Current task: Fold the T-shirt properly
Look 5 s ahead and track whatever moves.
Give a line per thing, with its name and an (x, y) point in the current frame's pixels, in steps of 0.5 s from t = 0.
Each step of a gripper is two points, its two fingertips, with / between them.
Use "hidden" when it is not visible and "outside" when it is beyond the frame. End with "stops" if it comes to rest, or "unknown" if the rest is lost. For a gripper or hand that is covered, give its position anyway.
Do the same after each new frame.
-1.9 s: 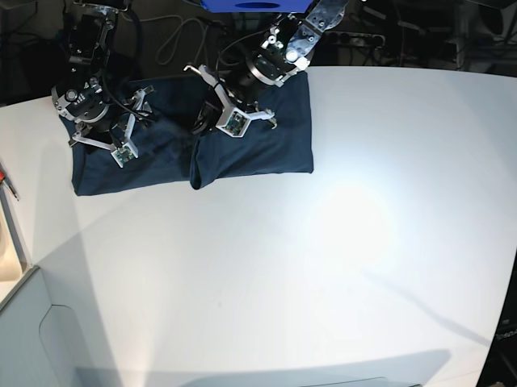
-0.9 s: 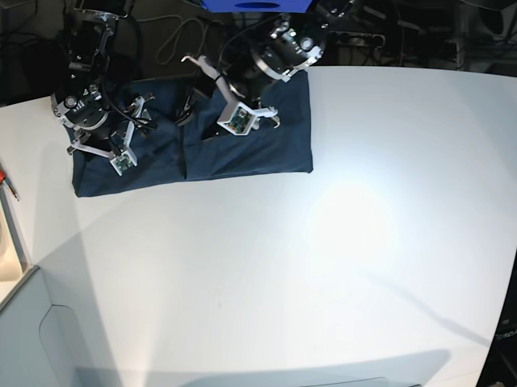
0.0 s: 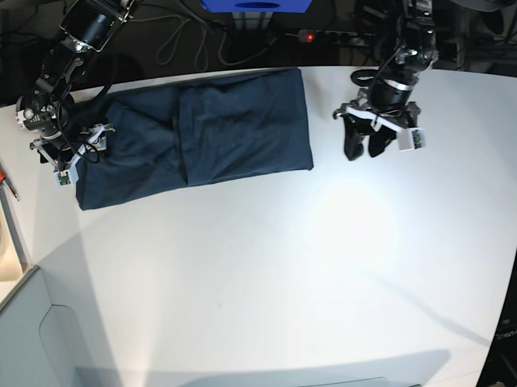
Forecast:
dark blue T-shirt: (194, 135) (195, 138) (203, 132) (240, 138) (248, 135) stops
robot's left gripper: (381, 158)/(362, 161) (375, 129)/(358, 134) (337, 138)/(319, 141) (333, 141)/(315, 143) (333, 141)/(315, 143) (334, 141)/(315, 143) (341, 137)/(322, 140) (421, 124)/(403, 131) (462, 116)/(447, 126) stops
robot's right gripper: (99, 156)/(71, 159) (97, 161)/(94, 161) (115, 167)/(112, 168) (232, 155)/(230, 157) (270, 144)/(269, 147) (257, 143)/(255, 146) (268, 137)/(253, 163) (221, 145)/(214, 153) (269, 107)/(269, 108) (220, 149)/(219, 150) (244, 114)/(243, 114)

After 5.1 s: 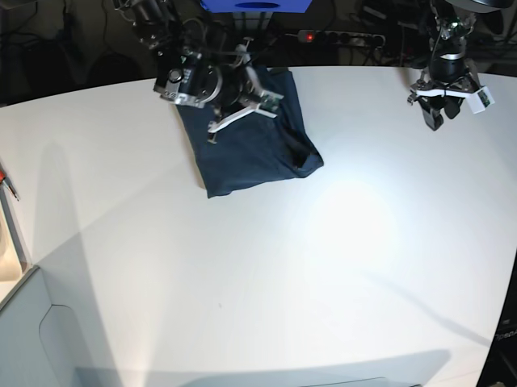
dark blue T-shirt: (245, 134) (250, 130) (250, 130) (250, 130) (246, 131) (231, 141) (213, 151) (196, 156) (199, 153) (202, 148) (203, 147)
robot's left gripper: (459, 114)/(443, 124) (441, 105)/(427, 116) (376, 120)/(355, 129) (338, 119)/(317, 126) (307, 125)/(297, 128) (288, 151)/(283, 151) (239, 209)/(235, 206) (199, 210)/(197, 202) (215, 269)/(205, 244) (378, 253)/(354, 244) (423, 203)/(400, 199)
robot's right gripper: (257, 109)/(256, 110) (249, 148)/(248, 148) (205, 192)/(204, 192) (165, 210)/(164, 211) (154, 211)/(153, 212) (125, 201)/(125, 202) (82, 185)/(81, 185) (77, 163)/(76, 163) (89, 152)/(88, 152) (135, 148)/(134, 148) (147, 126)/(146, 126)

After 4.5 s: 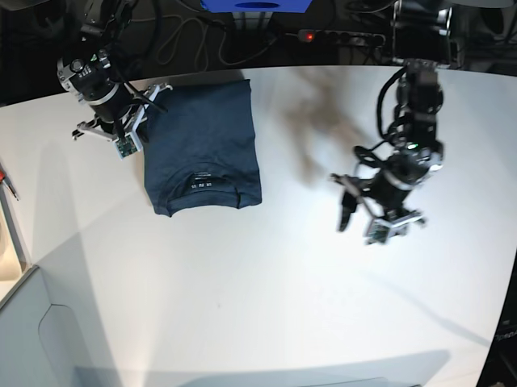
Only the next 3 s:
robot's left gripper: (378, 253)/(354, 244) (423, 203)/(400, 199) (444, 167)/(421, 167) (442, 122)/(419, 124) (421, 73)/(421, 73) (406, 11)/(406, 11) outside
robot's right gripper: (135, 148)/(134, 148) (147, 126)/(146, 126) (209, 125)/(208, 125) (207, 111)/(206, 111) (162, 95)/(161, 96) (150, 33)/(149, 34) (169, 0)/(168, 1)

